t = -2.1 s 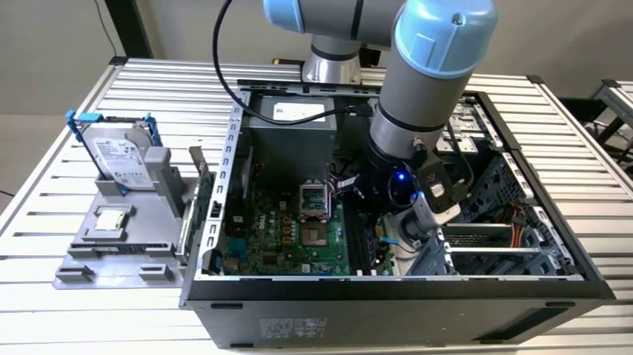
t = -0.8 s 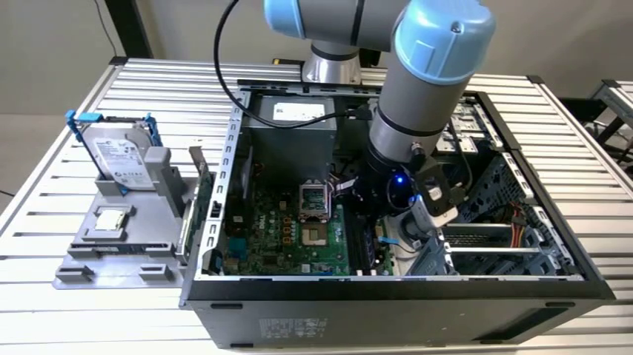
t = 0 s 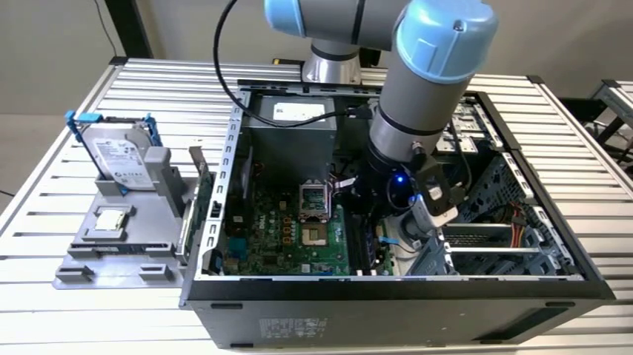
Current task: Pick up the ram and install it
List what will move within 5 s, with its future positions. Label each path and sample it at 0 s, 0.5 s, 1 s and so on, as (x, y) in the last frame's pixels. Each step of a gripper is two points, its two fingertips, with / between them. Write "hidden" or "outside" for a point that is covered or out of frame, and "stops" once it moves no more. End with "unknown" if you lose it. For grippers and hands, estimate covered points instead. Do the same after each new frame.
gripper: (395, 219)/(341, 217) (399, 210)/(343, 208) (401, 206)/(345, 203) (371, 210)/(371, 210) stops

